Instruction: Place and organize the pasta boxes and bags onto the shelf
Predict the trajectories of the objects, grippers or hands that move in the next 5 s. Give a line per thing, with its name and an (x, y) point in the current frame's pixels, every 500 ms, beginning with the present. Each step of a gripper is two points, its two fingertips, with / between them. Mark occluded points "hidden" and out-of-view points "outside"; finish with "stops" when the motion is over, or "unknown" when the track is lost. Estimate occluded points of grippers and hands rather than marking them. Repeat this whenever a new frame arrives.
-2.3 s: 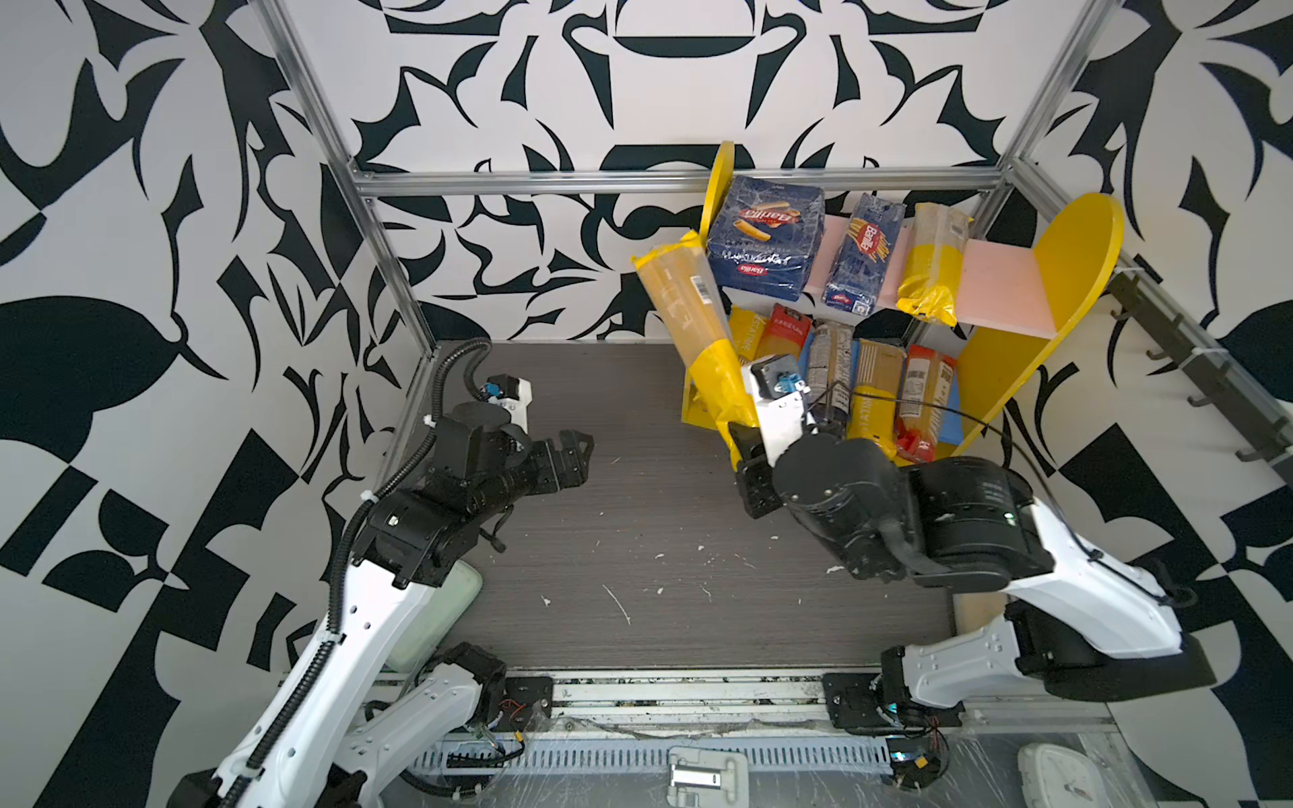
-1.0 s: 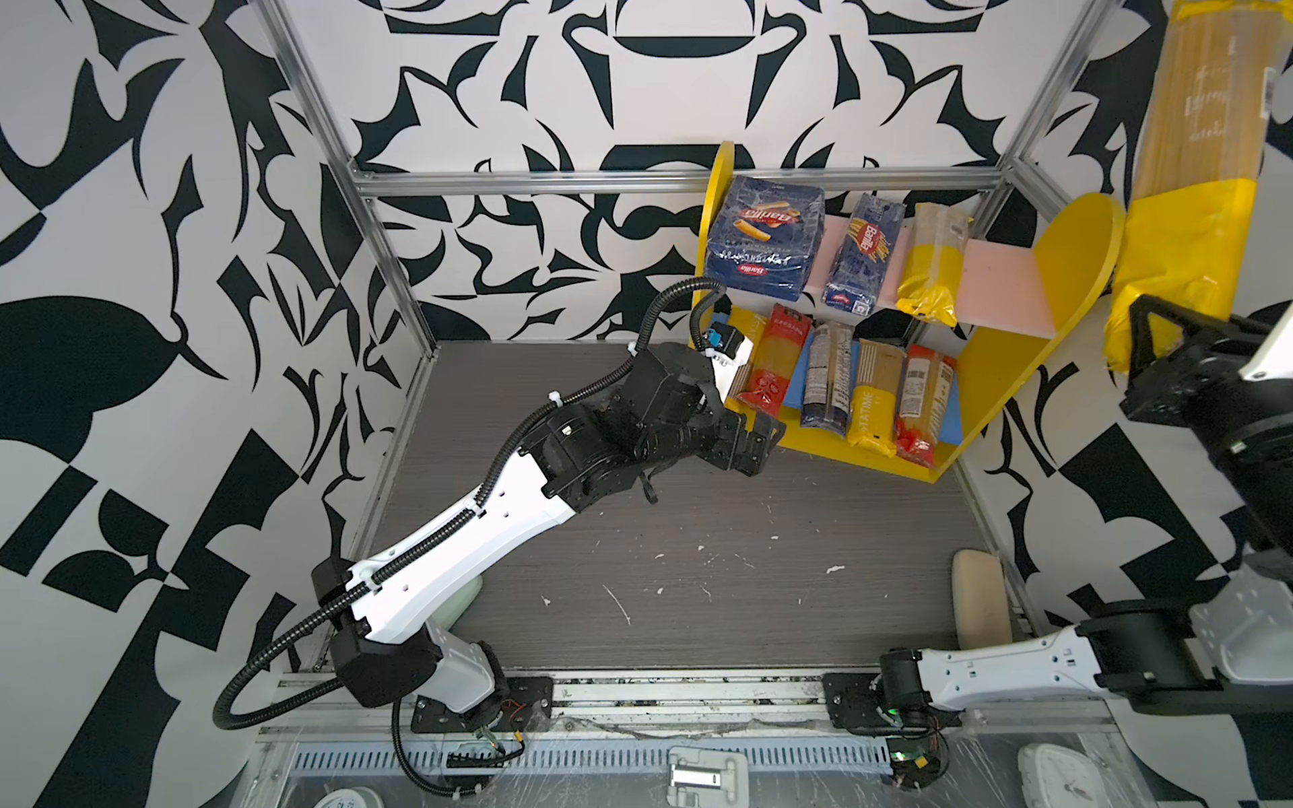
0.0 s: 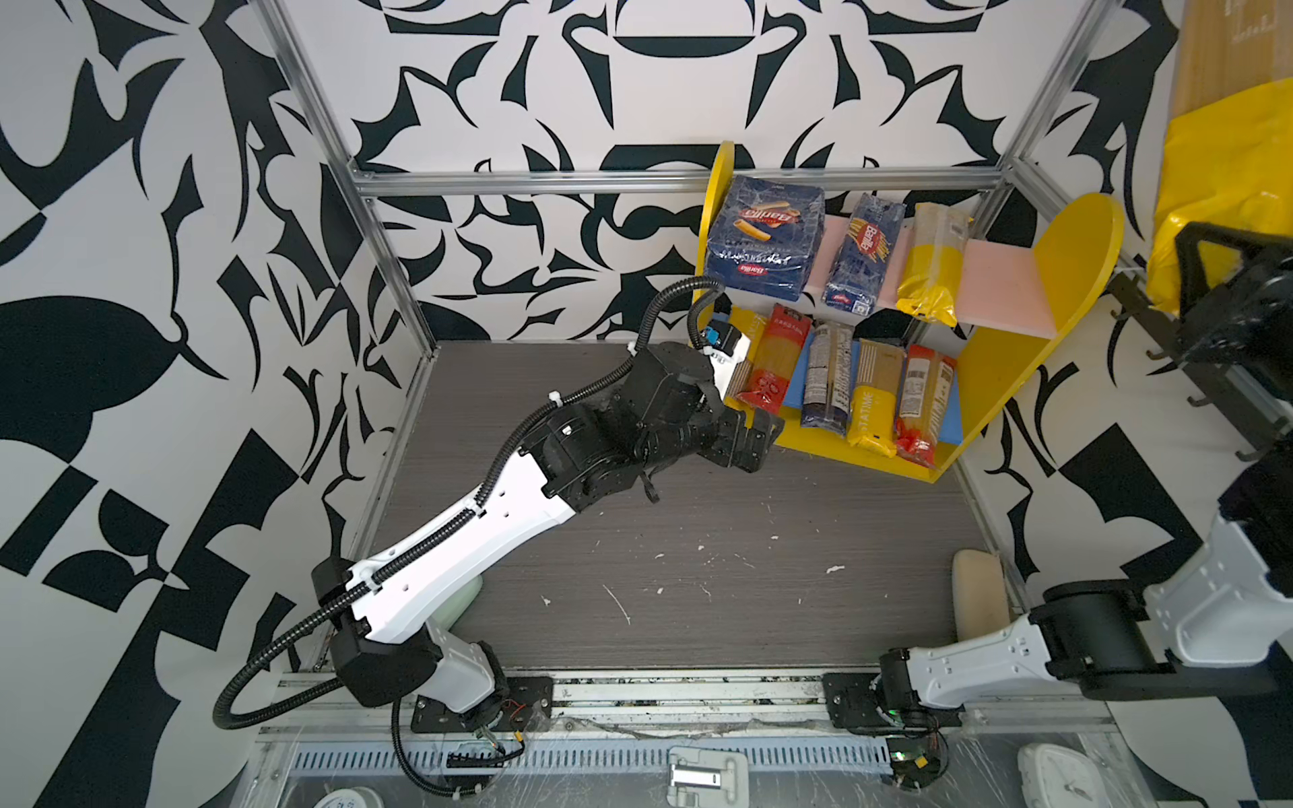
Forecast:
yellow spaghetti bag: (1241, 117) (1067, 115) (1036, 172) (1006, 229) (1015, 266) (1009, 274) (1005, 282) (1001, 290) stops
robot's left gripper: (721, 399)/(783, 426) (706, 405)/(767, 431) (675, 409)/(737, 437) (657, 407)/(721, 435) (652, 405)/(716, 434) (651, 405)/(715, 433) (651, 405)/(715, 433) (638, 406)/(703, 433) (606, 421)/(670, 444) (572, 436)/(634, 447) (545, 451)/(606, 454)
robot's right gripper: (1169, 224)/(1202, 224) (1036, 220)/(1070, 218) (957, 222)/(981, 219) (984, 278)/(1005, 279) (1005, 301)/(1022, 306) (996, 303)/(1011, 309) (994, 301)/(1026, 314) (1003, 293)/(1044, 311) (976, 316)/(1034, 335) (826, 378)/(892, 379) (755, 430)/(797, 425)

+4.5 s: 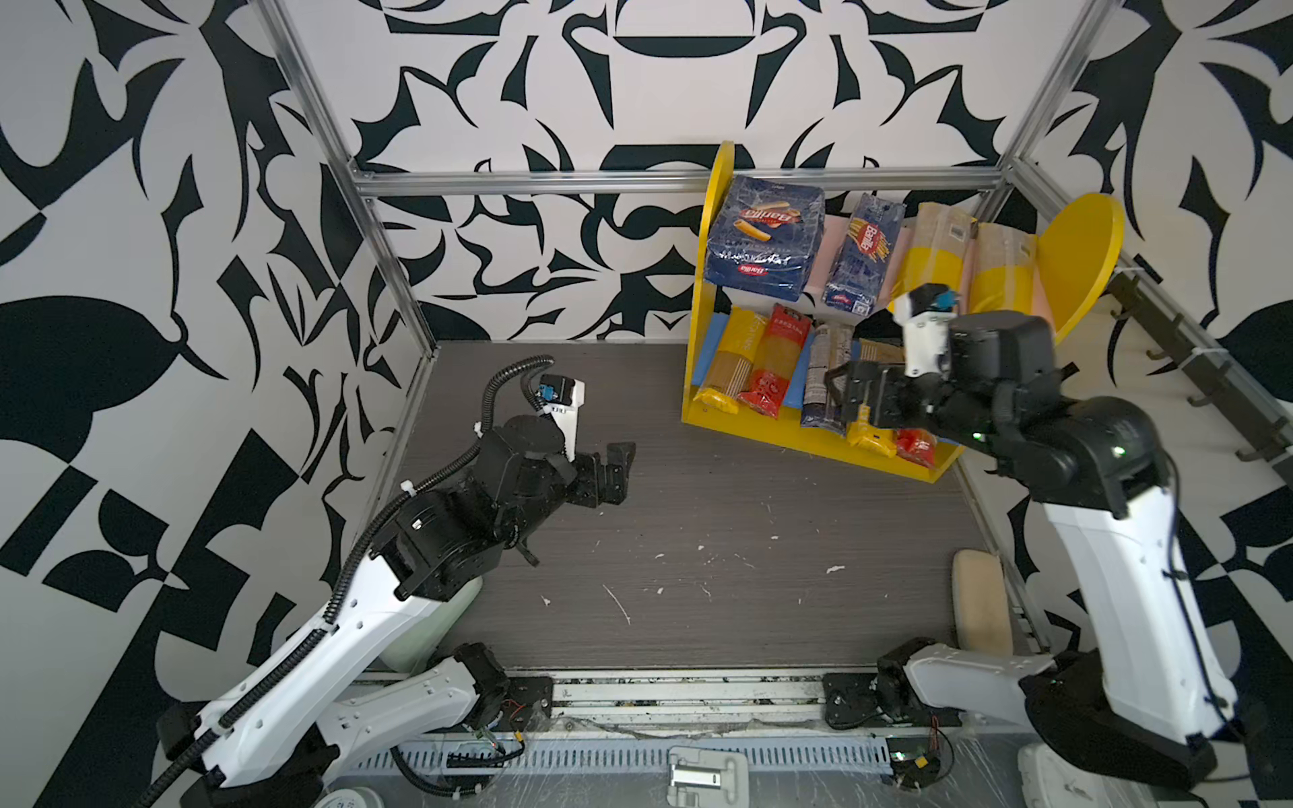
robot's left gripper: (572, 436)/(634, 447) (545, 451)/(606, 454) (543, 462)/(602, 462) (549, 466)/(605, 466) (550, 466)/(606, 465) (556, 465)/(611, 465) (558, 469)/(612, 470) (558, 464)/(613, 465) (566, 458)/(620, 460) (574, 439)/(629, 440) (579, 435)/(633, 433)
robot's right gripper: (826, 378)/(892, 379) (755, 430)/(797, 425) (751, 471)/(808, 464) (797, 491)/(802, 490) (854, 492)/(855, 492) (865, 505)/(875, 507) (907, 493)/(928, 502) (968, 444)/(998, 463) (970, 433)/(1009, 456) (979, 438)/(994, 447) (1010, 440)/(1011, 441)

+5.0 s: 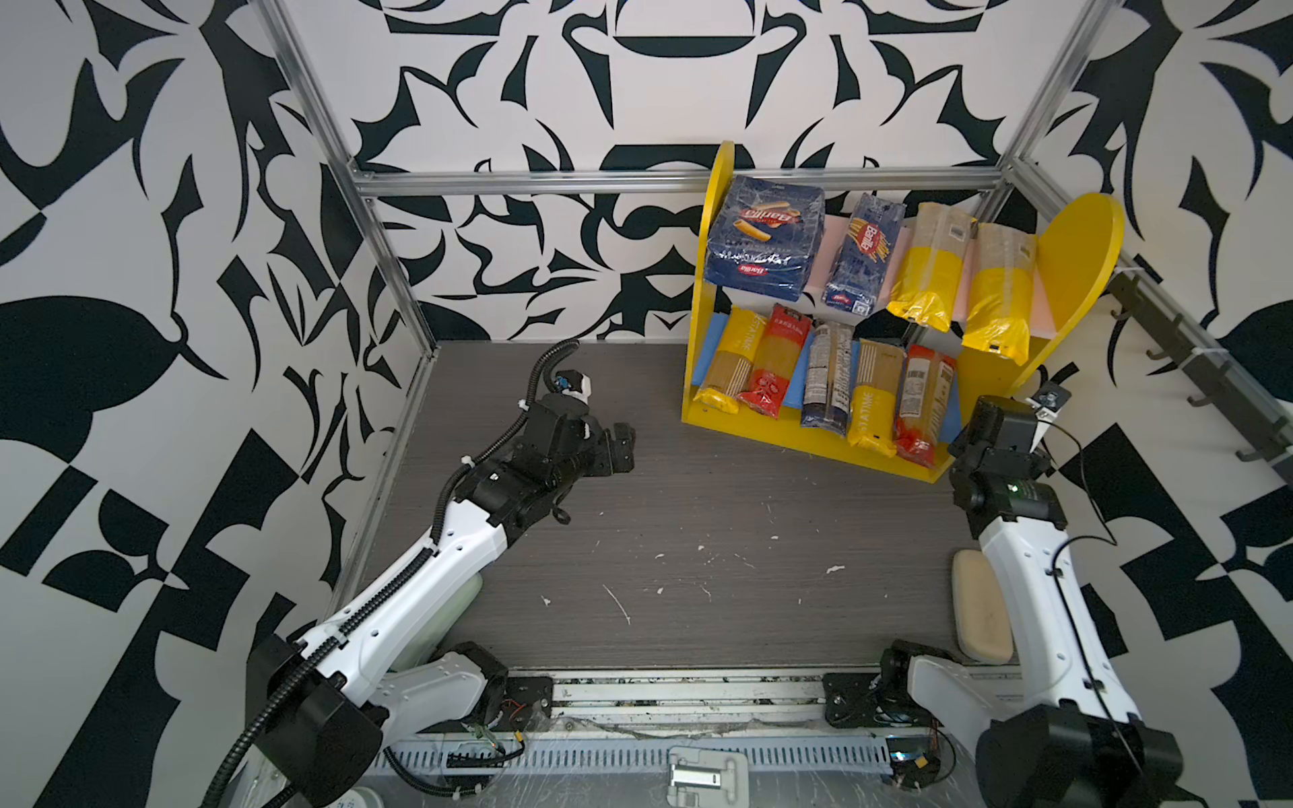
robot's left gripper: (579, 435)/(633, 433) (580, 436)/(634, 434) (582, 437)/(636, 435) (585, 436)/(639, 436) (589, 434)/(642, 435) (589, 436)/(642, 437) (575, 449)/(628, 450) (557, 454)/(612, 457) (508, 465)/(563, 463) (458, 464)/(513, 449) (454, 476)/(507, 460)
robot's right gripper: (1010, 440)/(1011, 441) (1020, 435)/(1021, 436) (1006, 429)/(1007, 430) (999, 421)/(1001, 422) (1005, 414)/(1006, 415) (985, 413)/(1039, 448) (911, 428)/(970, 456) (845, 460)/(903, 473) (827, 480)/(883, 487) (823, 473)/(878, 477) (828, 469)/(883, 475)

